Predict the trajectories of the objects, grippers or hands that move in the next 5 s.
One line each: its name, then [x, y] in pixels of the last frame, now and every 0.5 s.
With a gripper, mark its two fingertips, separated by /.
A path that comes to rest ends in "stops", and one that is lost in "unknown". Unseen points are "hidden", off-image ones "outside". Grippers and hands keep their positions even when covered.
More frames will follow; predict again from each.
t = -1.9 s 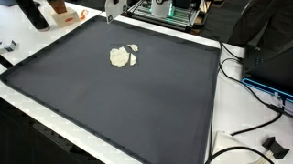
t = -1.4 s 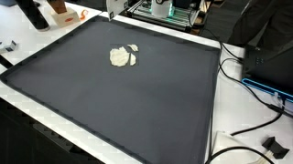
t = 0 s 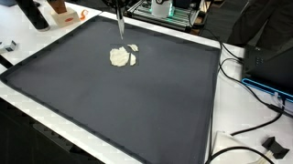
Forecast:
white dough scraper: [121, 26] [125, 27] [126, 30] [122, 37] [120, 43] [120, 45] [119, 47] [115, 44] [115, 44] [116, 43] [117, 45]
gripper: [119, 19]/[120, 19] [124, 21]/[125, 21] [123, 25]/[124, 25] [118, 34]/[119, 34] [117, 41]/[118, 41] [118, 44]/[119, 44] [116, 45]/[117, 44] [113, 43]/[113, 43] [113, 43]/[114, 43] [114, 40]/[115, 40] [117, 45]/[117, 44]

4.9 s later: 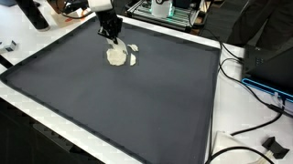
gripper: [116, 43]/[117, 43] [116, 45]/[117, 44] [112, 43]/[112, 43] [113, 45]/[114, 44] [120, 50]/[121, 50] [118, 49]/[119, 49] [110, 42]/[111, 42] [114, 44]/[114, 43] [118, 47]/[119, 47] [118, 46]/[119, 46] [120, 44]/[120, 43]

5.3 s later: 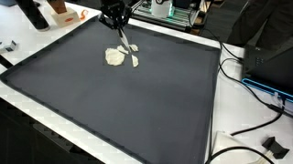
white dough scraper: [125, 40] [126, 32] [128, 25] [130, 19] [130, 15] [128, 12] [129, 14] [133, 22] [133, 27] [133, 28] [129, 28]
gripper: [122, 37]/[122, 37] [126, 24]/[127, 24] [126, 18]/[127, 18] [127, 15]/[128, 15] [127, 11]/[128, 11] [126, 8]/[127, 8] [127, 11]/[127, 11] [131, 21]/[131, 20] [131, 26]/[132, 26] [131, 27]/[131, 26] [126, 27]/[126, 27]

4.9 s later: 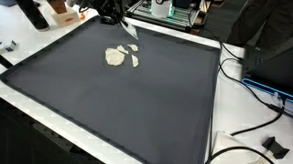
white dough scraper: [129, 28] [126, 28] [124, 28] [122, 26] [122, 21] [123, 15] [120, 12] [117, 9] [115, 9] [113, 9] [110, 10]
gripper: [127, 27]/[127, 27] [123, 28]/[123, 27] [121, 27]/[122, 27] [120, 26]/[120, 26] [119, 20]/[119, 20] [119, 13]/[120, 13] [118, 9]/[118, 9] [114, 6]/[115, 6] [111, 4]/[111, 4] [111, 4]/[111, 4] [107, 7]/[107, 7]

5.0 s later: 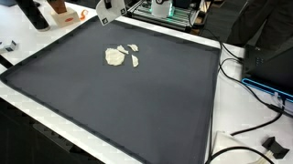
white dough scraper: [110, 10] [108, 17] [108, 21] [110, 23] [111, 26] [111, 29] [110, 31] [110, 34] [111, 35] [113, 36] [116, 37]
gripper: [107, 7]/[107, 7] [104, 16]/[104, 17] [104, 20]/[104, 21] [107, 21]/[107, 22] [108, 24]/[108, 25] [107, 27]/[108, 28] [108, 30]/[108, 30] [109, 31]/[110, 31] [110, 35]/[110, 36] [108, 36]/[108, 36] [113, 33]/[114, 34]

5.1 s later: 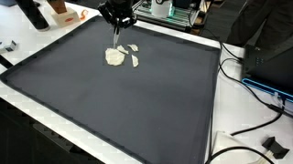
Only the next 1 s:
white dough scraper: [116, 37] [123, 32] [126, 28]
gripper: [116, 33]/[116, 33] [122, 28]/[123, 28] [124, 22]/[125, 22]

